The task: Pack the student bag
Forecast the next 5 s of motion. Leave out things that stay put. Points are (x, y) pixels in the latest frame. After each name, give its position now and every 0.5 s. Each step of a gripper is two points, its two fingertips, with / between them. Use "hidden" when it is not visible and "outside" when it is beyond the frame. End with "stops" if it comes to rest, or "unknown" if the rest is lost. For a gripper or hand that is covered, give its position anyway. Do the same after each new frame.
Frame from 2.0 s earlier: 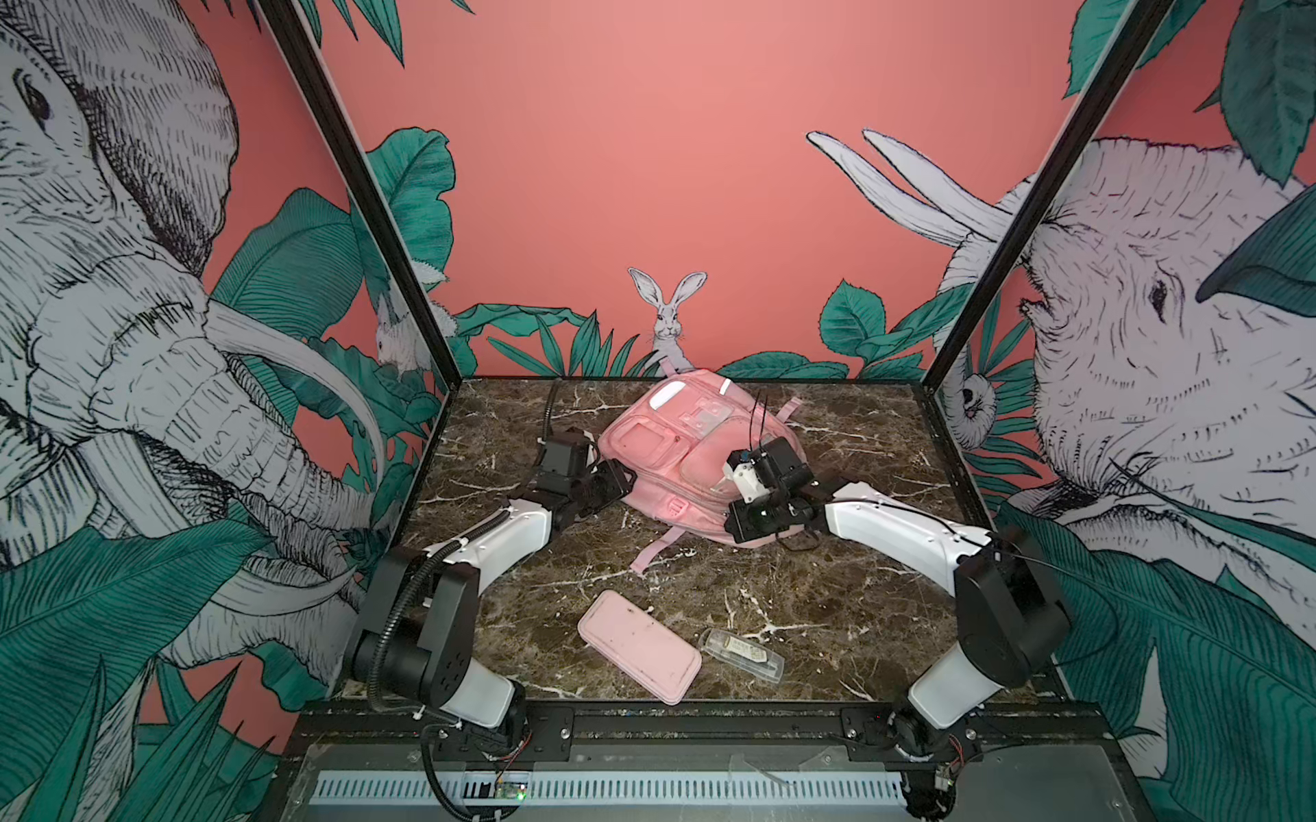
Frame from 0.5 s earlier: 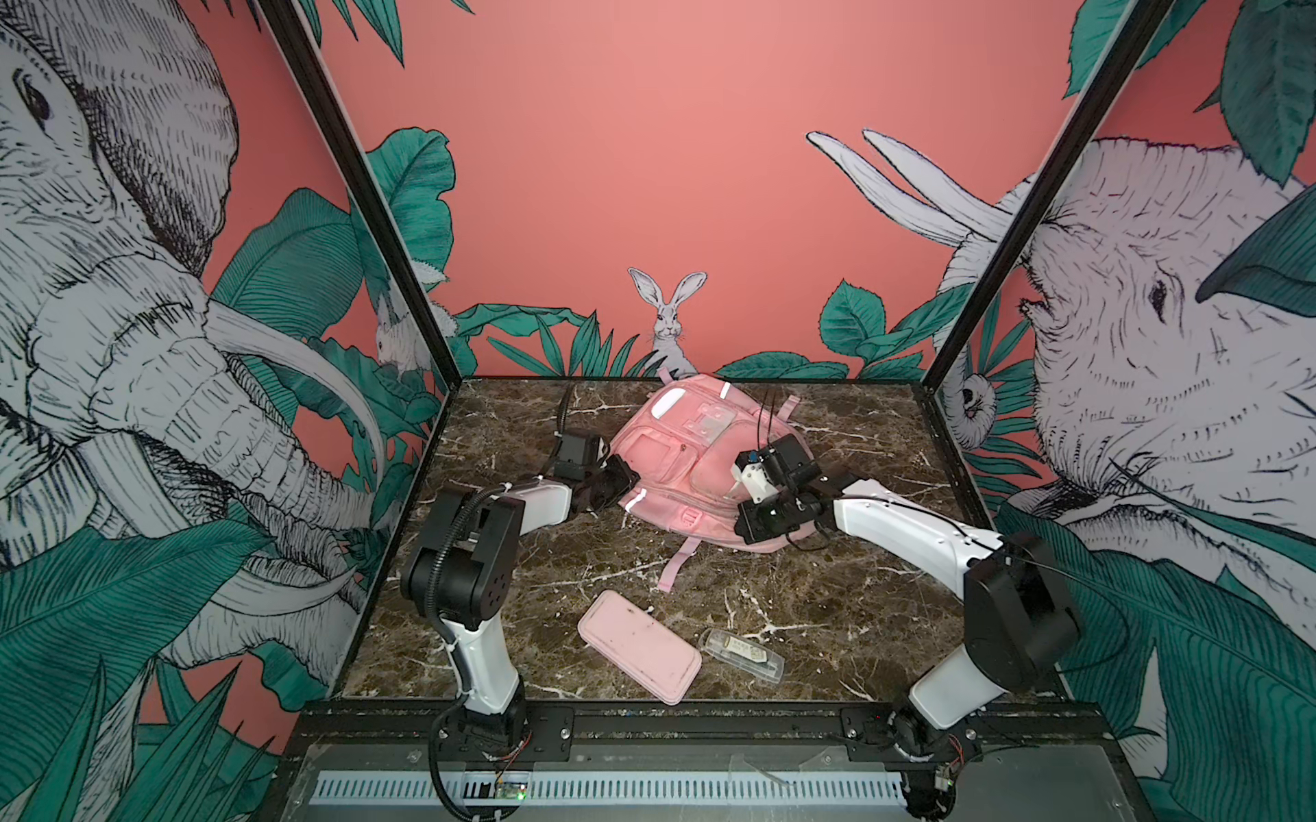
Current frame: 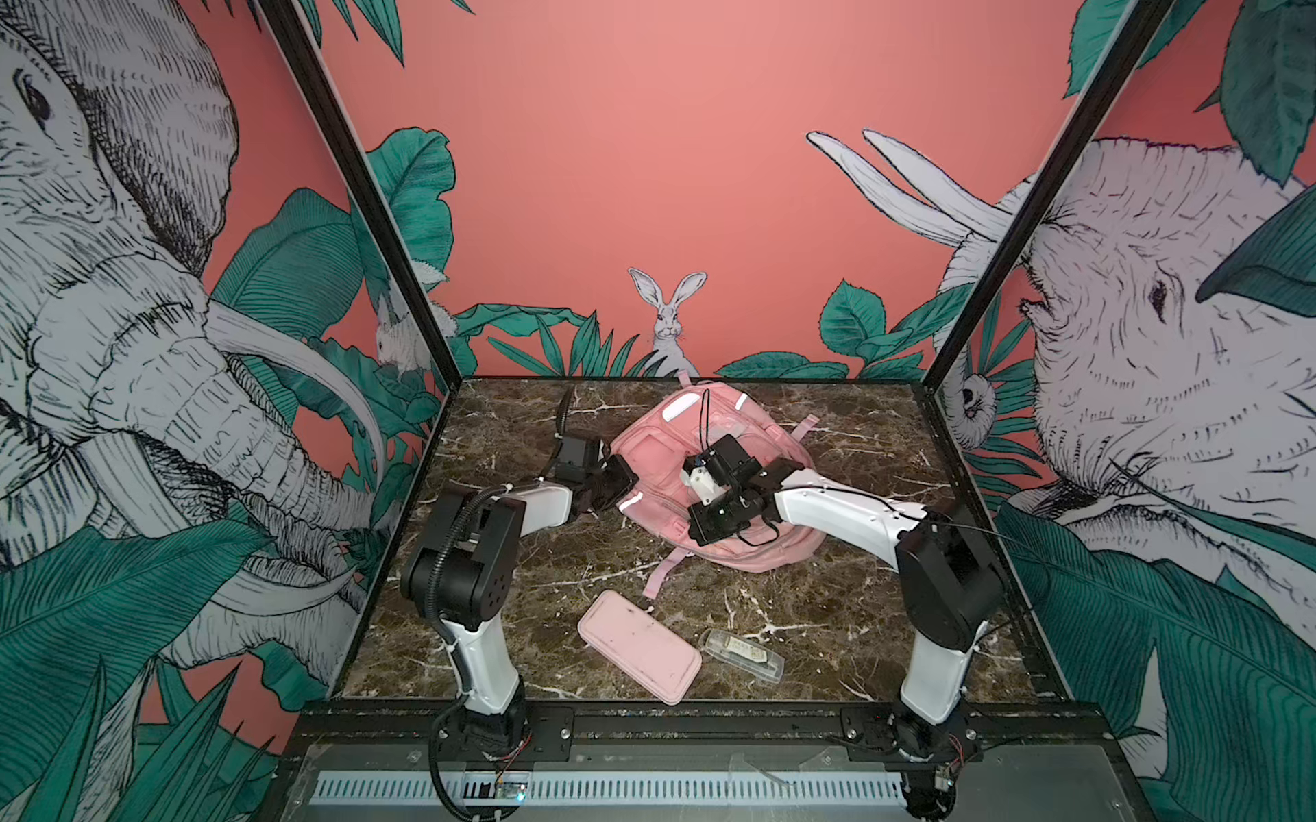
left gripper: (637, 477)/(635, 483) (637, 477)/(635, 483) (633, 473)/(631, 479) (631, 459)/(628, 468) (630, 445)/(626, 456) (624, 511)/(618, 526) (619, 595)/(612, 613) (625, 639)/(623, 656) (633, 642)/(628, 658) (637, 639)/(631, 655) (636, 612)/(628, 626)
right gripper: (689, 530)/(693, 536) (660, 514)/(664, 520) (646, 512)/(652, 518) (668, 531)/(679, 543) (690, 551)/(706, 568) (684, 563)/(700, 580) (669, 576)/(685, 590) (652, 621)/(664, 629) (649, 627)/(658, 638) (646, 628)/(652, 638) (651, 607)/(656, 617)

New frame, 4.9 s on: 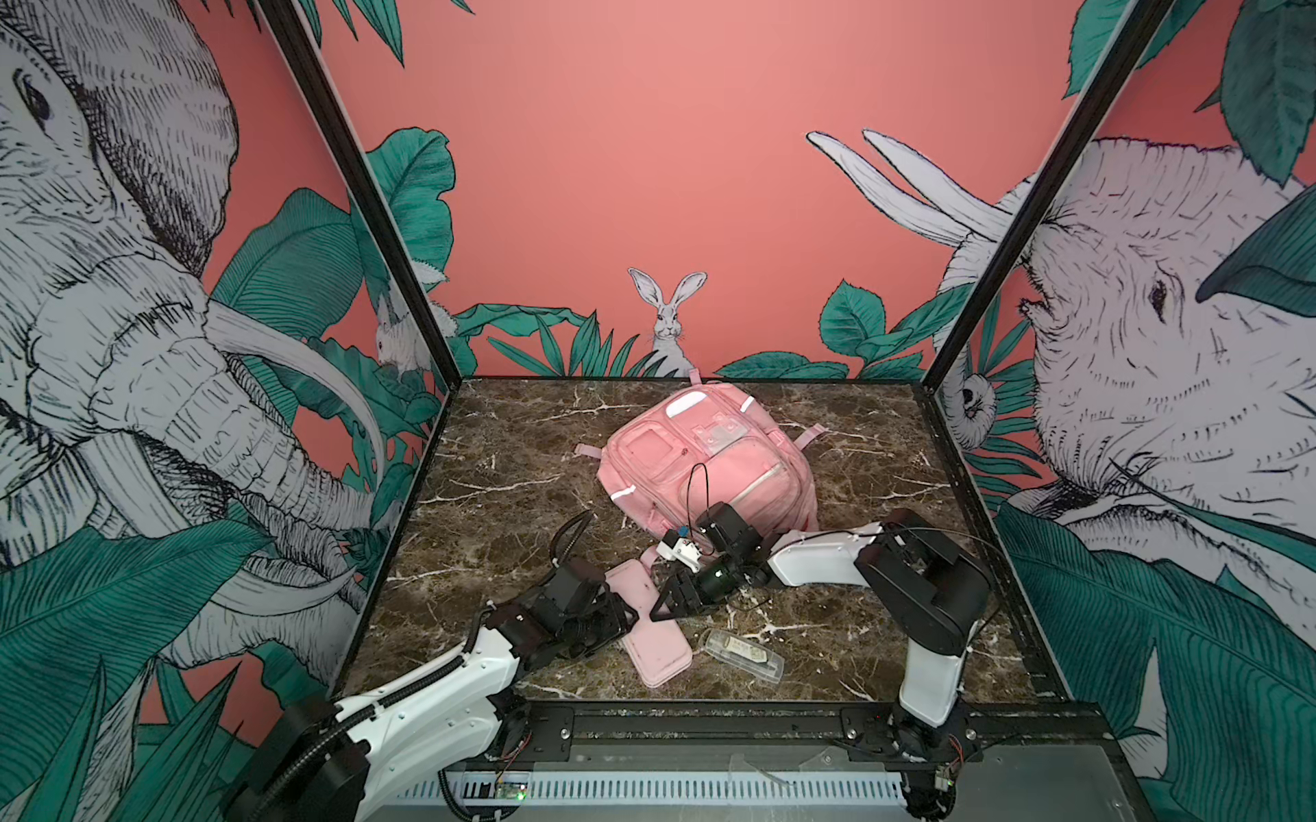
pink pencil case: (646, 623) (642, 612) (642, 612) (640, 612) (636, 612) (633, 612) (629, 612) (633, 610) (643, 595) (662, 570) (739, 510)
left gripper: (637, 612)/(629, 627) (627, 606)/(621, 625) (625, 607)/(619, 625) (621, 609)/(615, 625) (616, 611)/(610, 627) (613, 612)/(607, 628) (610, 613)/(604, 629) (605, 619)/(598, 637) (606, 621)/(600, 639) (611, 610)/(605, 628) (651, 539)/(645, 561)
right gripper: (652, 608)/(656, 619) (648, 602)/(658, 610) (647, 597)/(656, 606) (645, 593)/(653, 602) (641, 590)/(649, 600) (640, 590)/(647, 600) (639, 590)/(644, 601) (639, 590)/(627, 616) (642, 590)/(644, 605) (655, 577)/(668, 583) (730, 515)/(742, 524)

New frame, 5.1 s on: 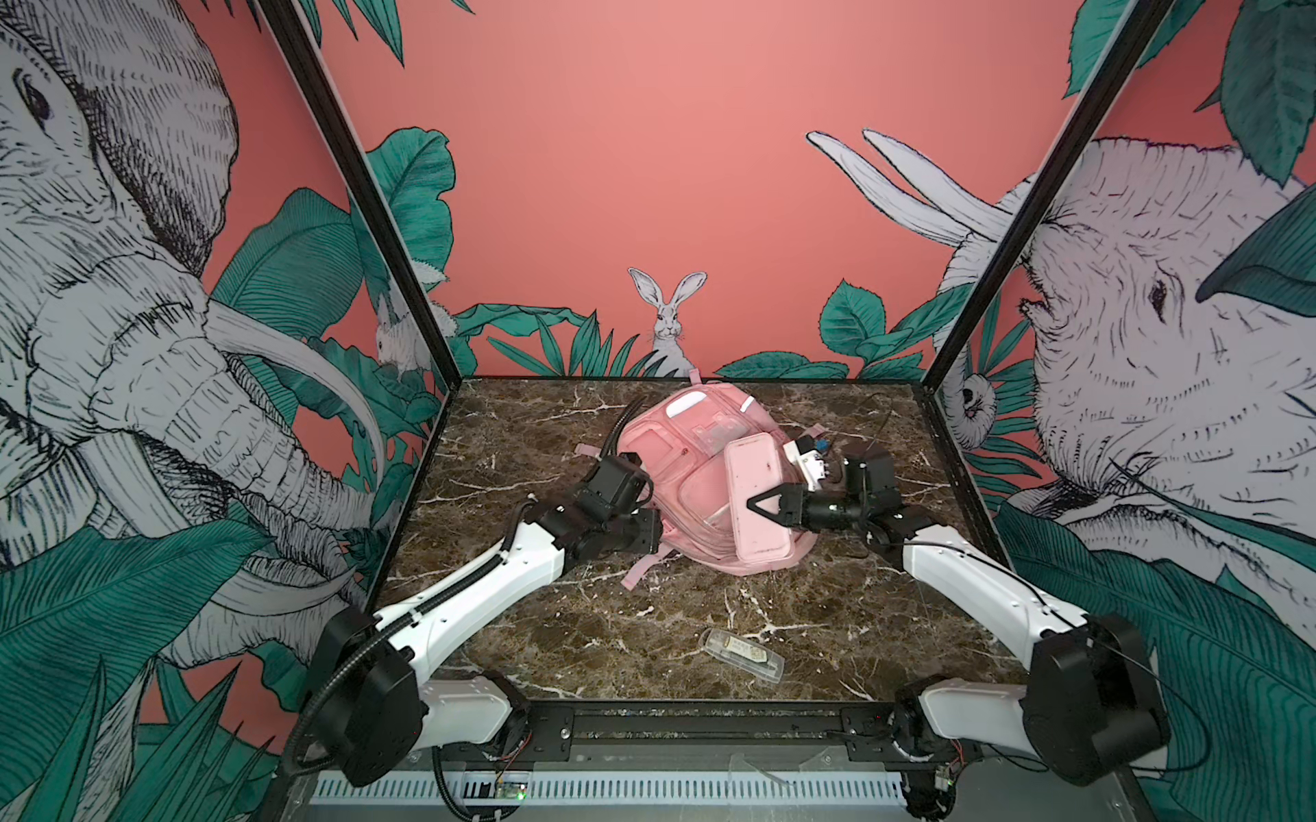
pink pencil case: (757, 497) (810, 487) (839, 498) (845, 503) (845, 505) (843, 510) (838, 508) (788, 489) (757, 487) hidden hidden
left gripper: (660, 524)/(654, 547) (730, 508)/(718, 532) (768, 512)/(751, 537) (775, 522)/(759, 543) (772, 526)/(759, 541) (768, 513)/(759, 523) (747, 466)/(741, 474) (753, 460)/(746, 468) (751, 451)/(745, 459) (744, 442)/(739, 451) (740, 439)/(736, 447)
right gripper: (746, 501)/(759, 512) (798, 487)/(810, 499) (827, 496)/(837, 508) (833, 499)/(843, 512) (832, 500)/(843, 513) (831, 506)/(841, 518) (825, 504)/(836, 516) (778, 483)/(788, 495) (752, 481)/(760, 493) stops

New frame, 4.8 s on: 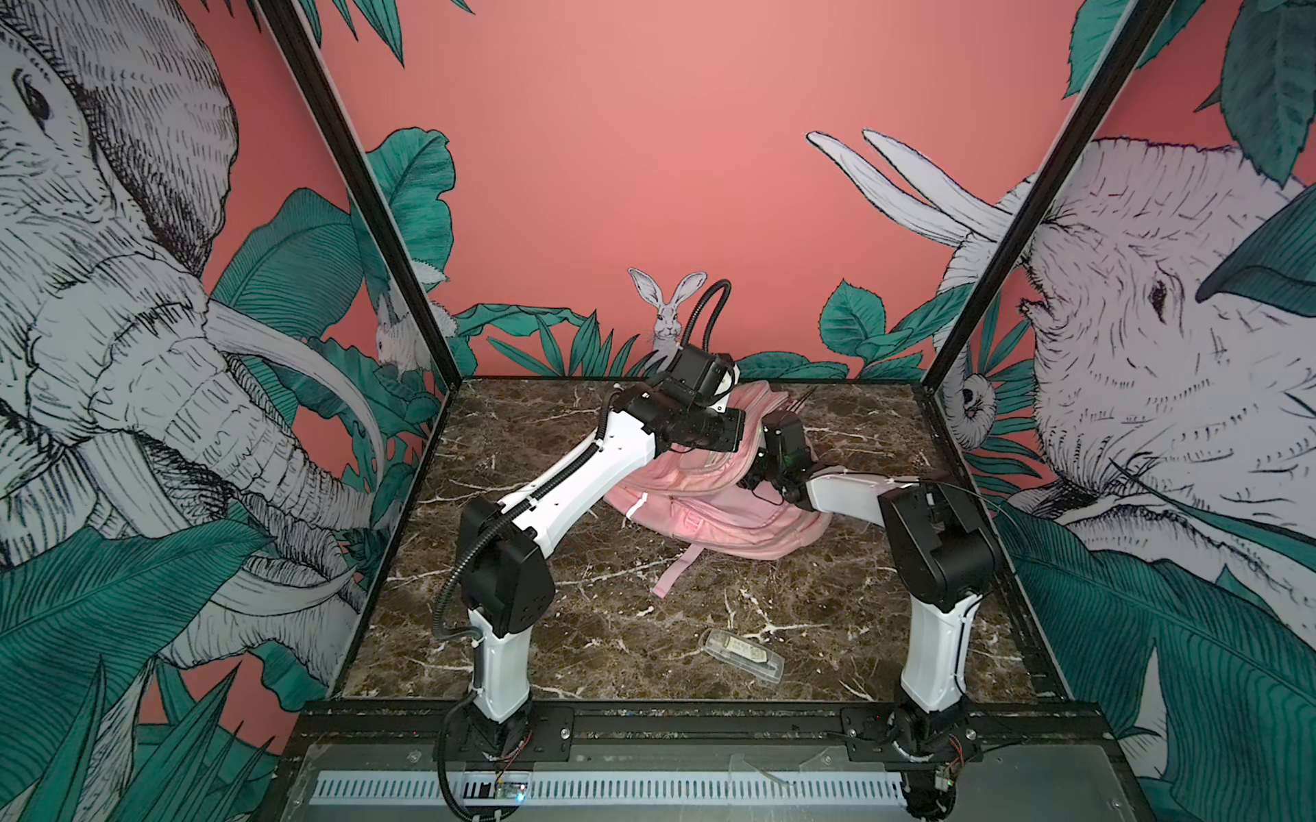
left gripper: (740, 438)/(736, 446) (740, 441)/(736, 449) (740, 444)/(736, 452) (747, 455)/(741, 467) (754, 466)/(746, 484) (668, 468)/(662, 487) (620, 483)/(614, 496) (622, 490)/(618, 498) (617, 495)/(615, 502) (619, 512)/(617, 518) (613, 522)/(611, 528)
right gripper: (736, 477)/(744, 489) (759, 474)/(765, 490) (782, 471)/(786, 491) (797, 491)/(796, 514) (792, 508)/(790, 535) (751, 516)/(755, 543) (702, 526)/(710, 554) (687, 536)/(695, 558) (694, 541)/(698, 551) (718, 532)/(722, 540) (702, 532)/(706, 543)

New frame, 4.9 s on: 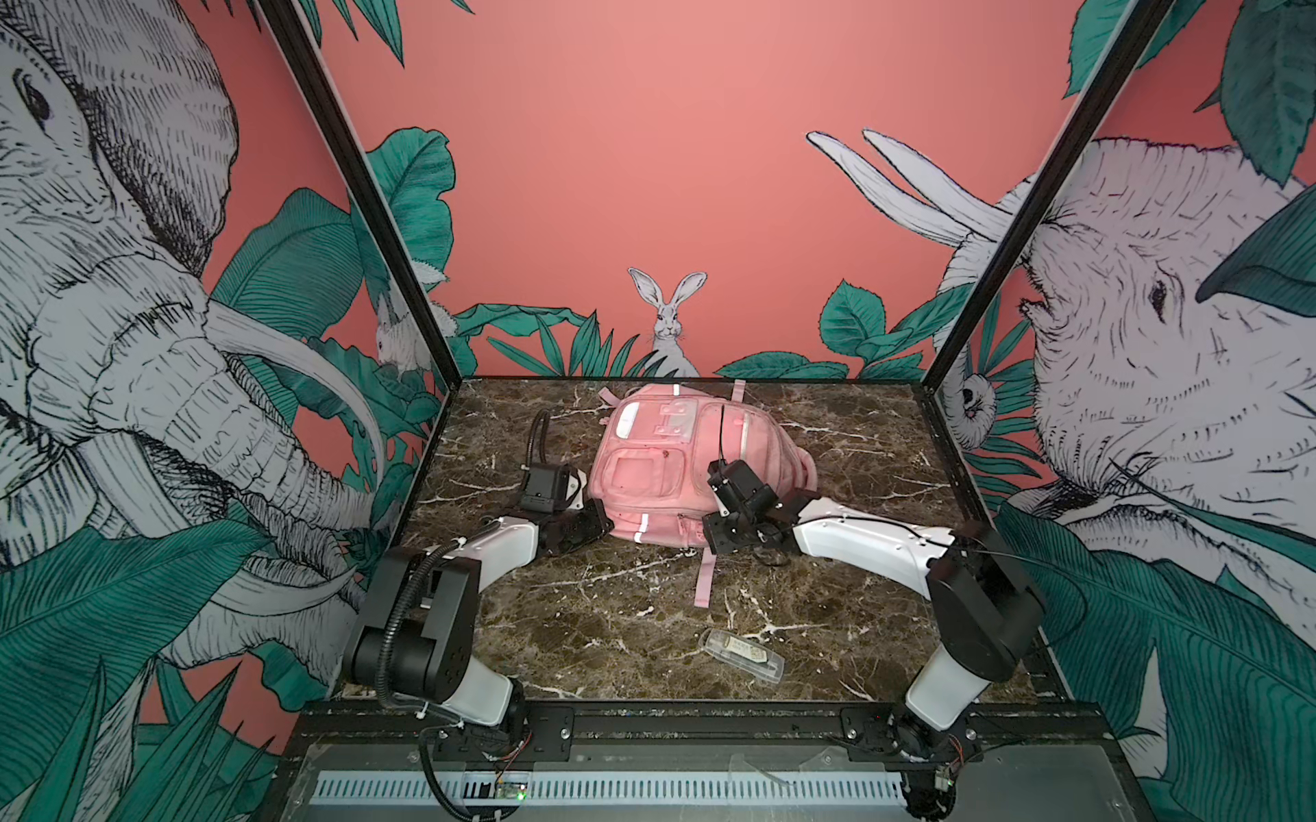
right gripper: (705, 532)/(709, 543) (688, 533)/(693, 545) (670, 534)/(677, 547) (666, 536)/(672, 547) (665, 536)/(670, 547) (667, 537)/(671, 548) (670, 540)/(676, 553) (673, 543)/(680, 558) (668, 540)/(677, 556) (658, 533)/(665, 546) (662, 534)/(666, 545)

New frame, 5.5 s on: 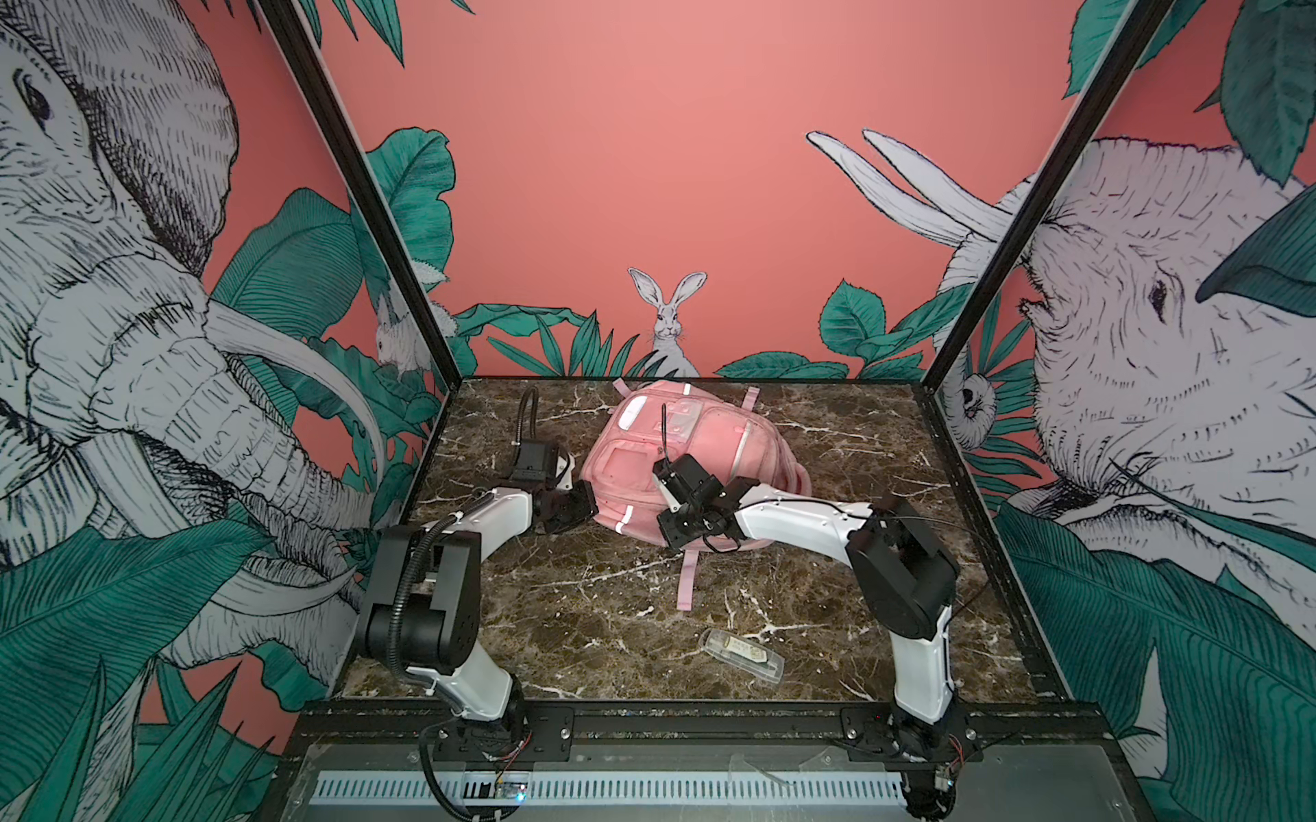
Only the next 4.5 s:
left gripper: (596, 503)/(594, 512) (596, 503)/(594, 512) (596, 503)/(594, 512) (588, 491)/(586, 499) (584, 470)/(582, 479) (607, 465)/(603, 477) (638, 496)/(634, 508) stops
right gripper: (662, 534)/(666, 545) (660, 534)/(664, 545) (670, 536)/(674, 547) (688, 544)/(693, 556) (689, 548)/(695, 560) (672, 545)/(678, 558) (660, 549)/(666, 561) (656, 551)/(662, 563) (660, 551)/(666, 562) (691, 553)/(697, 565)

